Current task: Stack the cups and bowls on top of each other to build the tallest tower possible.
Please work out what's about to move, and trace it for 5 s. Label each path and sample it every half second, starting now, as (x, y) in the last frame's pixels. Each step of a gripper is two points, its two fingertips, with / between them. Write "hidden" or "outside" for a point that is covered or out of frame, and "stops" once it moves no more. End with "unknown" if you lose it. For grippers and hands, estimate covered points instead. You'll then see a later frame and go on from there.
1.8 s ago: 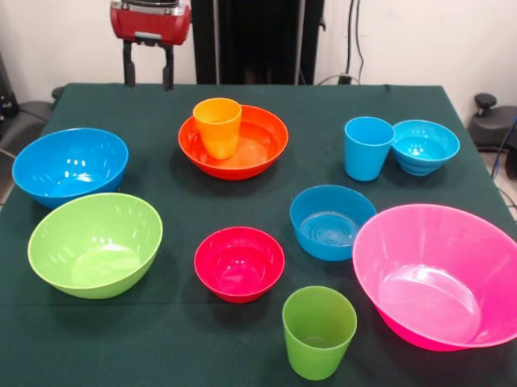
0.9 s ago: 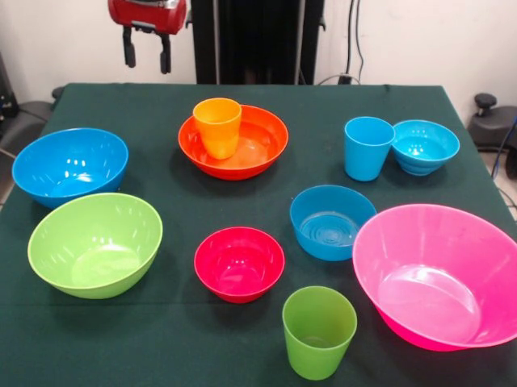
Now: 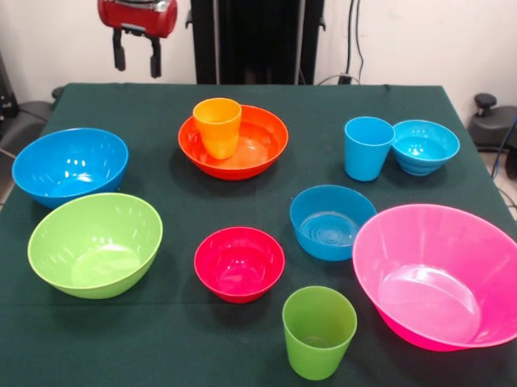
gripper: (154, 77)/(128, 72) (140, 81)/(114, 75) (119, 97)/(92, 91) (110, 124)/(82, 117) (128, 134)/(99, 128) (155, 139)/(125, 134) (158, 139)/(128, 134) (152, 138)/(123, 133) (135, 123)/(105, 117) (124, 105)/(94, 98) (127, 109)/(98, 102)

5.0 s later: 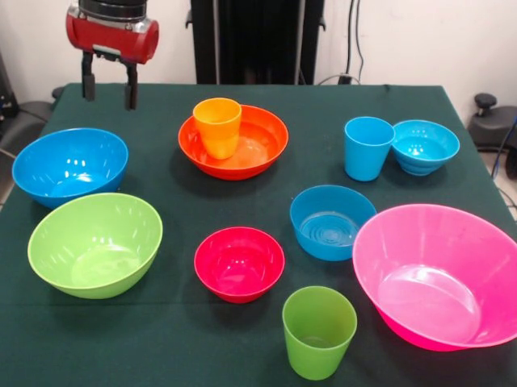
large blue bowl: (70, 169) (70, 169) (70, 169) (70, 169) (70, 169) (70, 169) (70, 169) (70, 169) (70, 169) (70, 169) (77, 161)
gripper: (127, 109)/(98, 102) (124, 132)/(96, 125) (107, 152)/(80, 145) (103, 153)/(76, 146) (106, 153)/(78, 146) (104, 149)/(75, 141) (123, 150)/(92, 143) (146, 154)/(115, 148) (145, 158)/(114, 151) (152, 174)/(124, 168) (160, 196)/(132, 191)

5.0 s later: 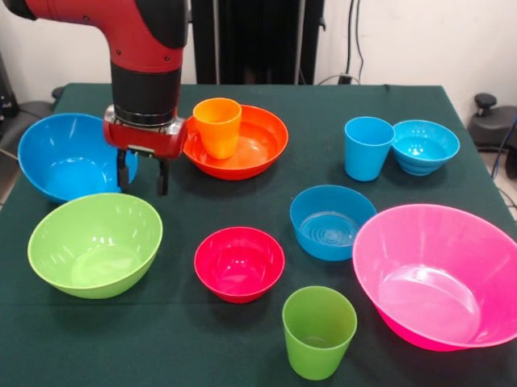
large blue bowl: (78, 160) (72, 158) (61, 162) stops
gripper: (160, 196)/(132, 191) (157, 196)/(129, 190) (138, 183)/(110, 177) (90, 141)/(61, 132) (80, 127)/(51, 117) (82, 125)/(53, 114) (90, 126)/(60, 116) (102, 134)/(73, 125) (114, 144)/(86, 136) (126, 147)/(97, 138) (128, 145)/(99, 137)

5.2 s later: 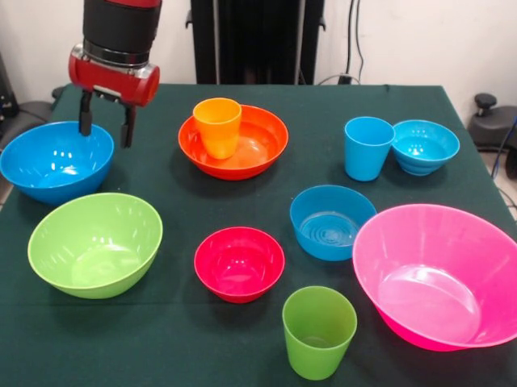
gripper: (123, 147)/(94, 138) (123, 160)/(95, 152) (127, 159)/(100, 150) (127, 156)/(100, 148) (129, 164)/(103, 156) (135, 172)/(110, 164) (133, 170)/(108, 163) (130, 168)/(105, 160) (126, 165)/(101, 157) stops

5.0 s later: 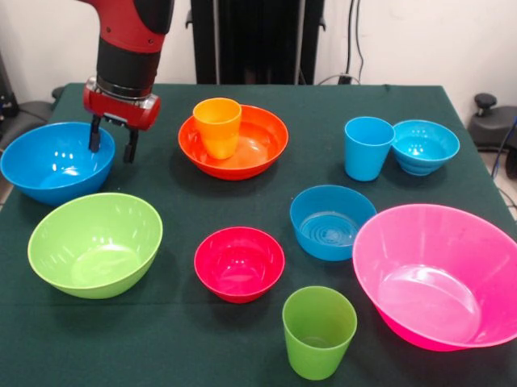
large blue bowl: (58, 164) (58, 164) (58, 164) (58, 164) (58, 164) (55, 160) (53, 156) (54, 148) (59, 117) (69, 54) (70, 37)
gripper: (126, 163)/(101, 155) (126, 163)/(101, 155) (126, 163)/(101, 155) (126, 163)/(101, 155) (126, 163)/(101, 155) (121, 162)/(105, 157) (105, 157)/(105, 157) (105, 157)/(105, 157) (105, 132)/(105, 132) (116, 62)/(116, 62) (113, 43)/(113, 43)

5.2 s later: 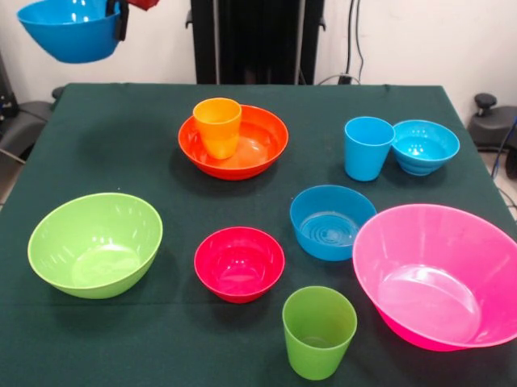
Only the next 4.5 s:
large blue bowl: (70, 29) (88, 31) (122, 39) (148, 44) (176, 50) (196, 52) (215, 53) (220, 52) (212, 51) (205, 49)
gripper: (115, 40)/(115, 40) (134, 42)/(134, 42) (164, 47)/(164, 47) (192, 51)/(192, 51) (226, 56)/(226, 56) (242, 57)/(242, 57) (260, 59)/(260, 59) (270, 60)/(270, 60) (256, 61)/(256, 61) (246, 60)/(246, 60)

